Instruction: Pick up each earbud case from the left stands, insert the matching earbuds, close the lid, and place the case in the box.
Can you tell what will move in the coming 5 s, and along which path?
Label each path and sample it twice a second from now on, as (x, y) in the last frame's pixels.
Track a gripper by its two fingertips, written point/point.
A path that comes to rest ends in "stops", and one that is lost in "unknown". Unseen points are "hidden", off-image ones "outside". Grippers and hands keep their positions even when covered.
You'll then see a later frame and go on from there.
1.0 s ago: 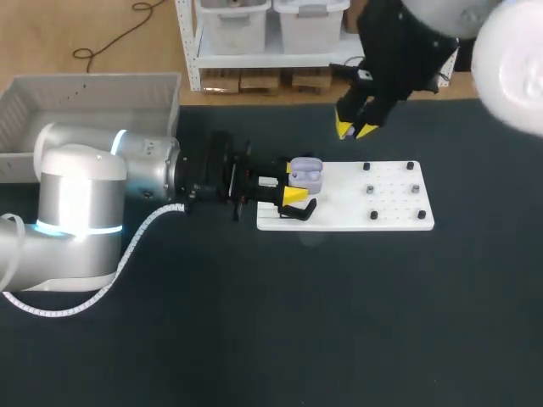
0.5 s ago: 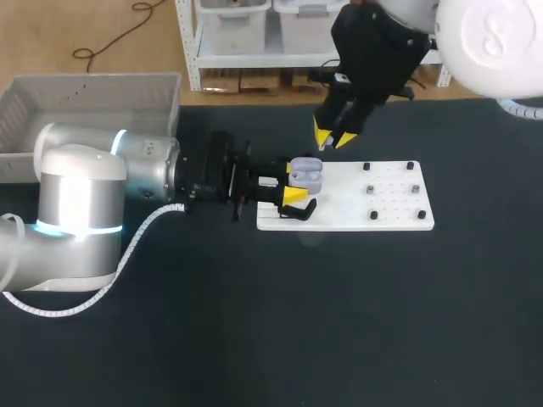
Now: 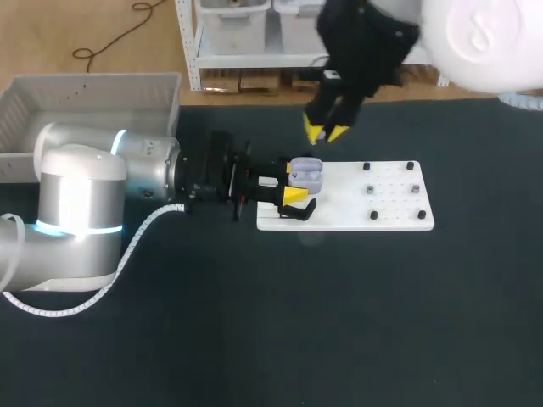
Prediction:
purple earbud: (320, 137) (314, 146) (309, 154) (305, 159) (303, 164) (305, 171) (303, 172) stops
robot's right gripper: (315, 139)/(325, 139) (294, 147)/(301, 143) (303, 148)/(311, 145) (299, 158)/(308, 156) (297, 161)/(305, 159) (299, 170)/(307, 168) (298, 170)/(306, 167) (295, 175)/(304, 172) stops

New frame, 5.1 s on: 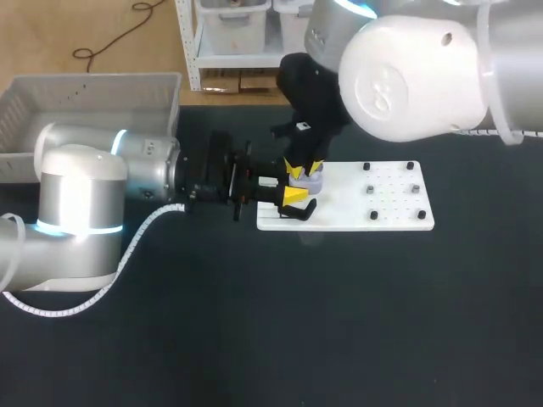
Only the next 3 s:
robot's right gripper: (296, 175)/(305, 173) (285, 175)/(315, 166) (307, 129)/(361, 132) (317, 143)/(370, 145) (314, 163)/(366, 162) (311, 162)/(364, 159) (339, 123)/(394, 116)

